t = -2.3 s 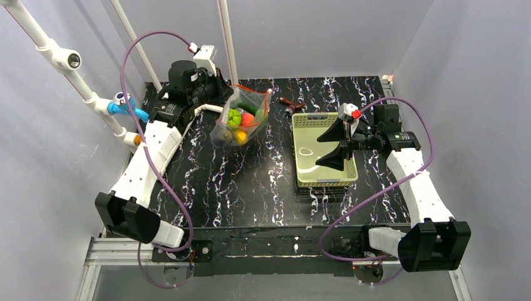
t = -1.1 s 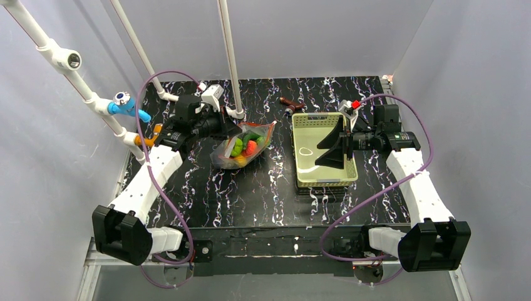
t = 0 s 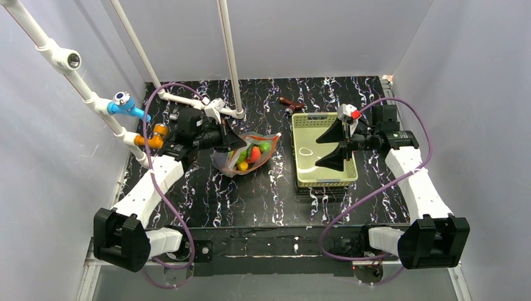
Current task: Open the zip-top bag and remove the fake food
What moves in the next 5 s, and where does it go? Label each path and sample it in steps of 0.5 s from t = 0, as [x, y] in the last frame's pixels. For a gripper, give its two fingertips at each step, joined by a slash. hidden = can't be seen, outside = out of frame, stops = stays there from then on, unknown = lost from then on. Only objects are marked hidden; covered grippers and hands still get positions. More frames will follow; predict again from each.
clear zip-top bag of fake food: [246, 153] [247, 155] [248, 158] [248, 159] [247, 158] [246, 156] [246, 155] [249, 159] [253, 164] stops
robot's left gripper: [246, 143]/[246, 143] [247, 142]/[247, 142] [250, 148]/[250, 148] [257, 156]/[257, 156] [258, 154]/[258, 154] [258, 150]/[258, 150] [259, 149]/[259, 149] [257, 146]/[257, 146] [257, 147]/[260, 146] [246, 152]/[258, 153] [232, 154]/[249, 158]
robot's right gripper: [315, 162]/[316, 141] [305, 167]/[303, 145] [288, 175]/[281, 151] [280, 186]/[271, 162] [268, 177]/[265, 156] [264, 172]/[265, 151] [261, 161]/[268, 142] [269, 159]/[270, 141] [269, 156]/[275, 141] [283, 148]/[292, 135] [303, 138]/[317, 126]

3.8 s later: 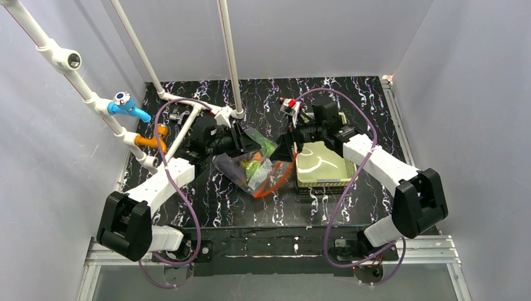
robot's left gripper: [257, 147]/[260, 147] [244, 153]/[256, 154] [232, 155]/[249, 159] [241, 165]/[250, 166] stops
robot's right gripper: [270, 157]/[276, 142] [287, 144]/[298, 130] [301, 146]/[310, 132] [286, 194]/[289, 182] [285, 194]/[284, 180] [287, 154]/[301, 139] [287, 162]/[297, 145] [296, 152]/[308, 135] [312, 126]/[333, 123] [303, 138]/[317, 129] [303, 140]/[316, 130]

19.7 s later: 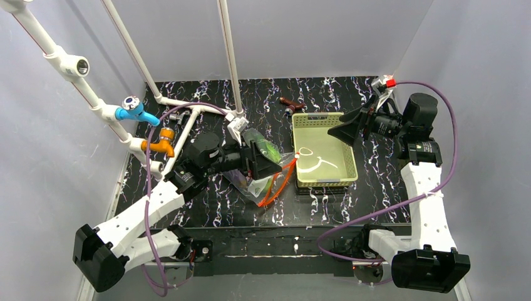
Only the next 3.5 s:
robot's left gripper: [270, 161]/[280, 170] [271, 165]/[283, 179] [264, 163]/[279, 178] [258, 162]/[274, 178] [253, 162]/[270, 178] [255, 169]/[272, 184] stops
robot's right gripper: [329, 129]/[339, 117] [339, 117]/[358, 113] [343, 107]/[355, 118] [343, 104]/[355, 115] [339, 109]/[352, 112] [330, 124]/[338, 120] [327, 141]/[332, 130] [315, 157]/[320, 142]

